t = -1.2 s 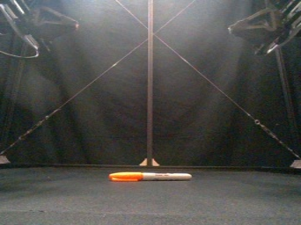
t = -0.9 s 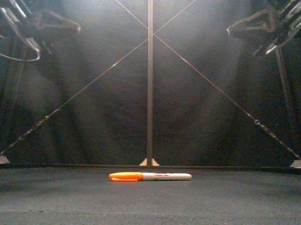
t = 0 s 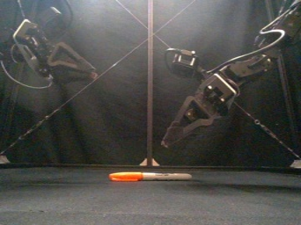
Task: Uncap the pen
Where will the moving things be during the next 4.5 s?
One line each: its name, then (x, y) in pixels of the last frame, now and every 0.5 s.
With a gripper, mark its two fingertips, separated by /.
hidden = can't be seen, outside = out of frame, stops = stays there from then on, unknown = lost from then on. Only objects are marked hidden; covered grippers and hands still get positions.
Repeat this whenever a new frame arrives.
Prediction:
orange pen cap: (126, 177) (126, 177) (119, 151) (115, 125) (112, 100) (104, 98) (95, 96) (90, 95) stops
gray marker pen with orange tip: (155, 177) (155, 177) (148, 152) (143, 128) (139, 104) (149, 104) (159, 104) (165, 103) stops
robot's left gripper: (88, 73)/(80, 59) (89, 74)/(80, 58) (101, 72)/(94, 56) (111, 90)/(106, 76) (110, 99)/(105, 87) (110, 96)/(108, 89) (93, 93)/(90, 87) (90, 90)/(86, 84) stops
robot's right gripper: (172, 133)/(169, 138) (176, 163)/(174, 163) (164, 132)/(164, 134) (157, 99)/(157, 103) (157, 97)/(157, 100) (159, 98)/(158, 102) (178, 96)/(176, 100) (182, 96)/(180, 100) stops

